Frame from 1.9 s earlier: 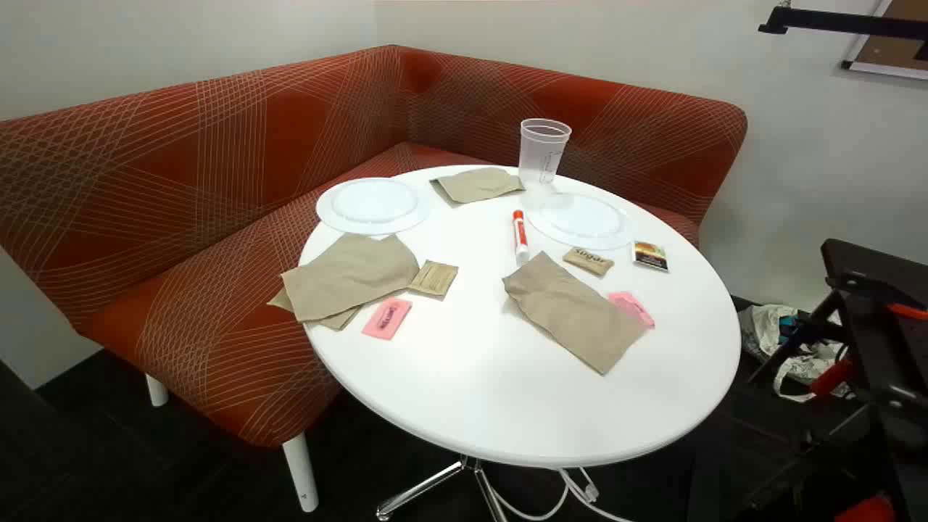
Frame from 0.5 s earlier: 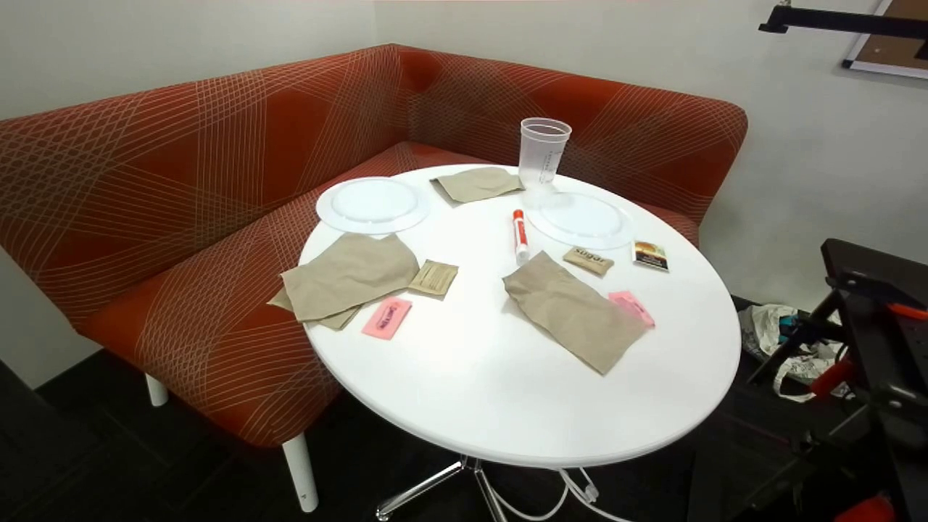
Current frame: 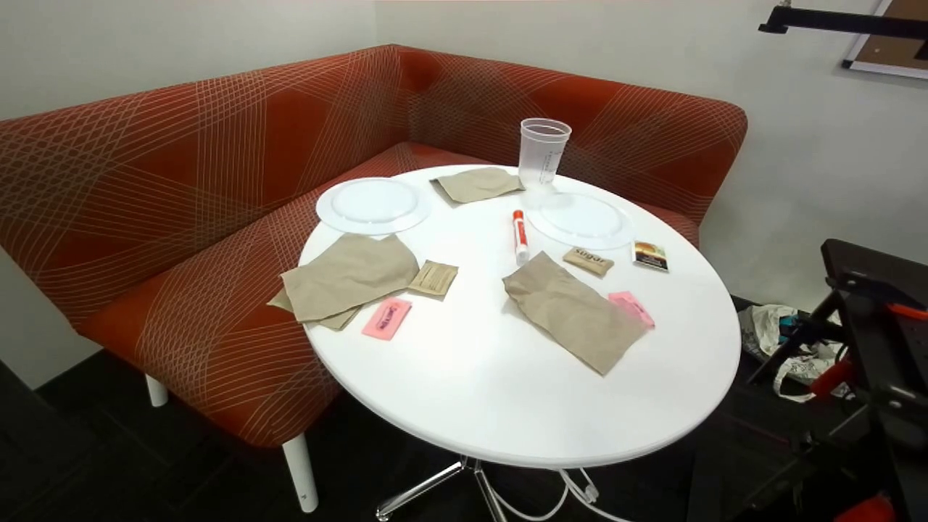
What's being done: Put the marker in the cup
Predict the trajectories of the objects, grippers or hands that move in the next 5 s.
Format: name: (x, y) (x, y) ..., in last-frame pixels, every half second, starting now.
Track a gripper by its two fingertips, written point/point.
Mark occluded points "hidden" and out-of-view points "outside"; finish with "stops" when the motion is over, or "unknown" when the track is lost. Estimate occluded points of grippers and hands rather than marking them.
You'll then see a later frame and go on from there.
red and white marker: (521, 238) (521, 238) (521, 238) (521, 238) (521, 238) (521, 238) (521, 238) (521, 238) (518, 236) (513, 231) (508, 198)
gripper: outside (687, 94)/(635, 86) (670, 119)/(618, 113) (666, 137)/(613, 132) (622, 178)/(565, 172) (578, 203)/(522, 196) (560, 220)/(505, 216) (548, 221)/(498, 219) (542, 233)/(500, 232) (520, 235)/(509, 234) (507, 200)/(495, 200)

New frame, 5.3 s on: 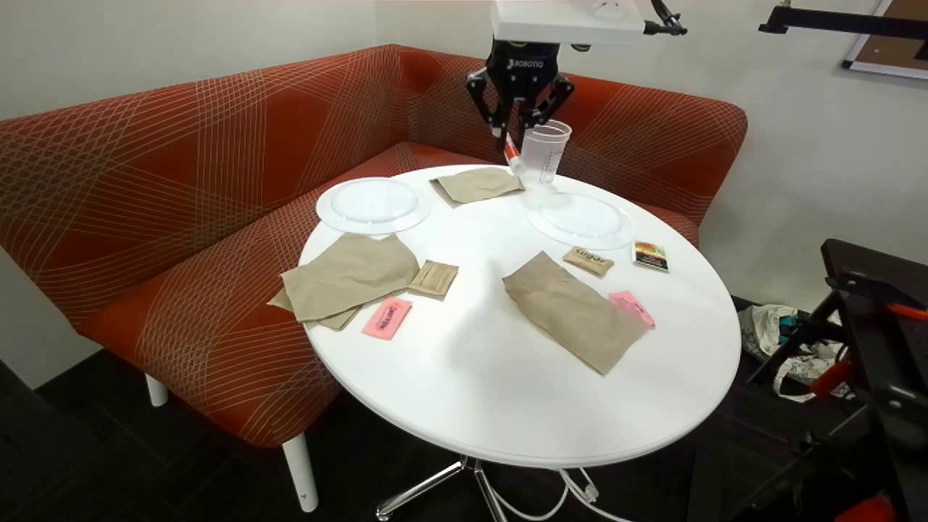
red and white marker: (512, 152) (524, 128) (522, 114) (520, 85) (522, 64) hidden hidden hidden (546, 137) (541, 154) (541, 155)
gripper: (514, 149)/(502, 149) (525, 122)/(513, 123) (520, 109)/(508, 110) (522, 72)/(511, 72) (540, 43)/(529, 42) (562, 61)/(551, 59) (566, 66)/(555, 64) (562, 84)/(552, 83) (561, 103)/(551, 102) (568, 107)/(542, 105) (575, 100)/(527, 95)

